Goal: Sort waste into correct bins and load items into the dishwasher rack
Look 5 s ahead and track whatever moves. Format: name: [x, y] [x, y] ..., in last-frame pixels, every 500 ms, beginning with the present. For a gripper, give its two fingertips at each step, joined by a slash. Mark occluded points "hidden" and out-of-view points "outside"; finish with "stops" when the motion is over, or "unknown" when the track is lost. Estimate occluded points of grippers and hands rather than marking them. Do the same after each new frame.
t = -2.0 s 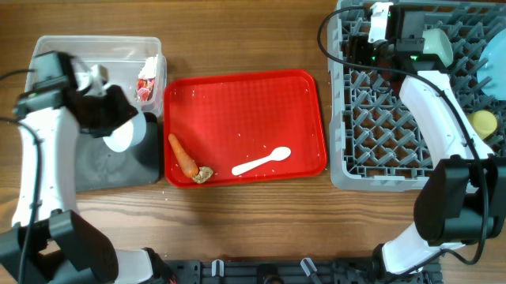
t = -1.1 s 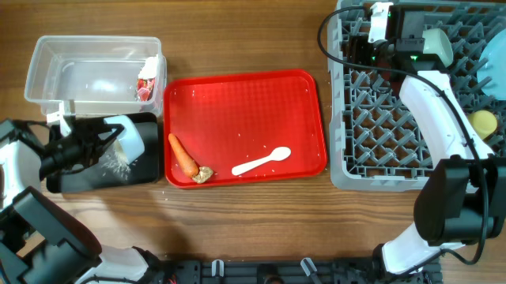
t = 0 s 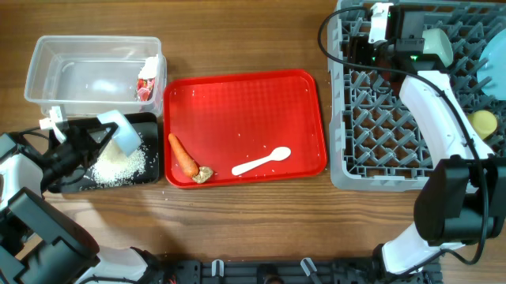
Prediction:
light blue bowl: [120, 133] [119, 129] [115, 123] [119, 126] [169, 103] [221, 85] [247, 104] [263, 105] [264, 100] [288, 75] [331, 33]
robot's left gripper: [116, 125]/[116, 125] [115, 122]/[115, 122] [110, 117]/[110, 117] [114, 119]/[114, 119] [169, 101]/[169, 101] [233, 88]/[233, 88] [253, 104]/[262, 106] [206, 94]/[235, 94] [165, 107]/[197, 99] stops
robot's right gripper: [348, 47]/[373, 45] [348, 48]/[373, 46] [348, 48]/[373, 47] [348, 48]/[373, 47] [349, 49]/[373, 47] [348, 56]/[372, 55] [348, 57]/[372, 56] [297, 55]/[321, 46] [275, 104]/[296, 97] [281, 112]/[283, 112] [350, 32]/[351, 32]

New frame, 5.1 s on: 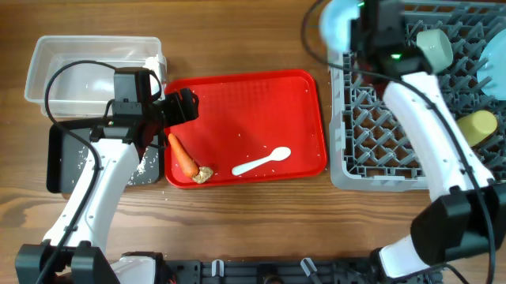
light blue bowl: [340, 24] [376, 37] [412, 50] [387, 57] hidden hidden hidden [377, 58] stops
white plastic spoon: [263, 161] [263, 161] [263, 161] [263, 161] [263, 161] [263, 161] [263, 161] [262, 160] [262, 157] [258, 151] [254, 147]
robot's right gripper: [390, 15]/[391, 15] [459, 33]/[459, 33] [419, 46]/[420, 46] [378, 58]/[391, 54] [342, 54]/[372, 46] [302, 109]/[320, 82] [280, 148]/[287, 119] [281, 163]/[286, 135] [279, 155]/[285, 128] [273, 144]/[279, 119] [267, 139]/[272, 111]

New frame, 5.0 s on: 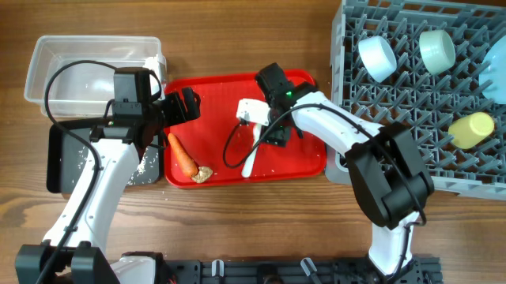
white plastic spoon: [254, 147] [252, 146] [251, 145] [251, 145] [251, 145] [253, 145] [261, 137] [279, 118] [296, 100] [323, 92] [344, 116]
robot's left gripper: [164, 107]/[198, 99] [159, 107]/[195, 98] [146, 109]/[181, 95] [146, 110]/[181, 96] [129, 116]/[162, 97] [124, 118]/[156, 98] stops
robot's right gripper: [267, 139]/[272, 111] [259, 132]/[273, 106] [237, 127]/[267, 115] [234, 127]/[267, 123] [239, 132]/[267, 125] [250, 131]/[266, 127] [250, 129]/[263, 126] [249, 126]/[260, 123] [270, 92]/[283, 89] [331, 72]/[345, 70] [358, 73]/[372, 73]

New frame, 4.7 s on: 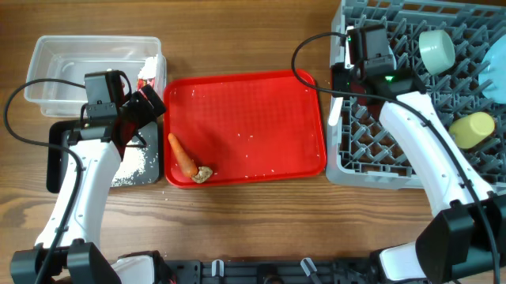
white plastic spoon: [339, 95] [347, 131] stops
orange carrot: [183, 156] [183, 156] [183, 156] [183, 156] [183, 156] [184, 157] [175, 155] [128, 148] [99, 153] [93, 162] [93, 165]
robot's left gripper: [124, 118]/[157, 98] [124, 118]/[157, 98] [125, 121]/[157, 101] [147, 140]/[179, 121] [172, 157]/[205, 142] [184, 161]/[193, 157] [177, 149]/[183, 146] [124, 145]/[130, 140] [86, 154]/[90, 147] [95, 167]/[100, 160] [85, 165]/[104, 140]
robot's right gripper: [343, 75]/[357, 73] [360, 73]/[374, 72] [318, 66]/[334, 63] [289, 85]/[306, 79] stops

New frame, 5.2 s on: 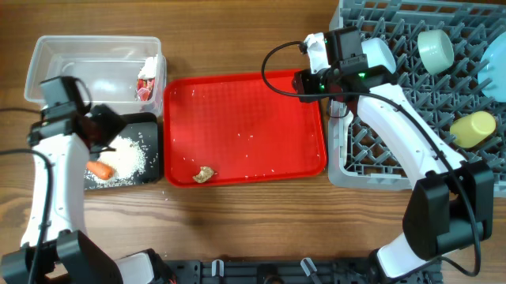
brown food scrap: [203, 174] [203, 174] [203, 174] hidden hidden hidden hidden hidden hidden [85, 133] hidden
robot's left gripper: [103, 142]/[122, 122] [174, 147]/[200, 140] [197, 169]/[221, 168] [209, 169]/[210, 169] [184, 152]/[184, 152] [105, 127]/[106, 126] [95, 142]/[102, 136] [99, 139]/[112, 127] [164, 105]/[187, 101] [159, 122]/[196, 119] [112, 132]/[154, 124]
robot's right gripper: [293, 83]/[311, 77] [293, 83]/[312, 77] [293, 83]/[313, 77] [293, 83]/[313, 77] [293, 83]/[313, 77] [293, 83]/[313, 77] [294, 83]/[313, 77] [290, 79]/[315, 70] [287, 64]/[317, 55] [333, 68]/[368, 74] [356, 68]/[397, 73]

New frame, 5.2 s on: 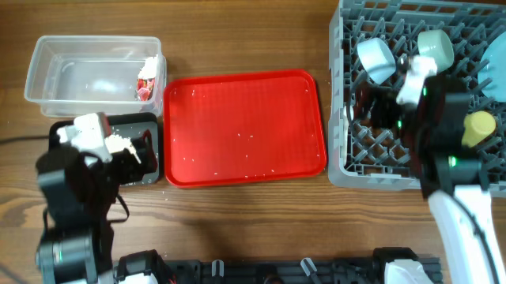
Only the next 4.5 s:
robot's right gripper: [358, 91]/[399, 95] [355, 102]/[394, 108] [348, 101]/[384, 109] [362, 92]/[406, 90] [374, 128]/[412, 131] [362, 144]/[403, 143] [360, 145]/[402, 142] [357, 146]/[398, 144] stops

